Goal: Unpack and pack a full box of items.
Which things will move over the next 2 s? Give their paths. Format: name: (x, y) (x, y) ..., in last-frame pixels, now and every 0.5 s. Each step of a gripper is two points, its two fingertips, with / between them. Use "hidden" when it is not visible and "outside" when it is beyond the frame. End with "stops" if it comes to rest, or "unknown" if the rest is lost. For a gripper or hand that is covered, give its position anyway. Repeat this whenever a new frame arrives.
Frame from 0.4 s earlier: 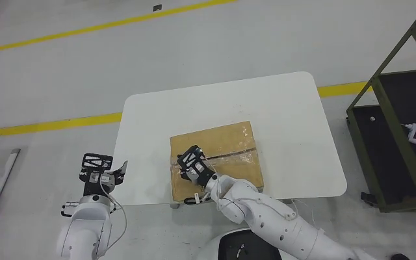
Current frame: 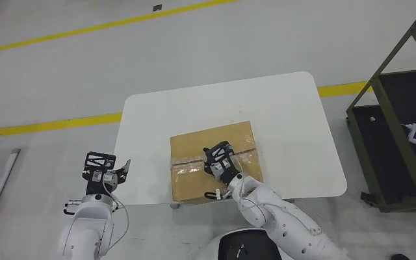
robot's left gripper: (86, 155)/(132, 162) (97, 148)/(144, 158) (122, 150)/(168, 169) (115, 168)/(158, 178) (114, 169)/(157, 178)
robot's right gripper: (203, 151)/(203, 150) (255, 143)/(256, 143) (307, 142)/(308, 142) (322, 161)/(324, 161) (303, 172)/(348, 162)

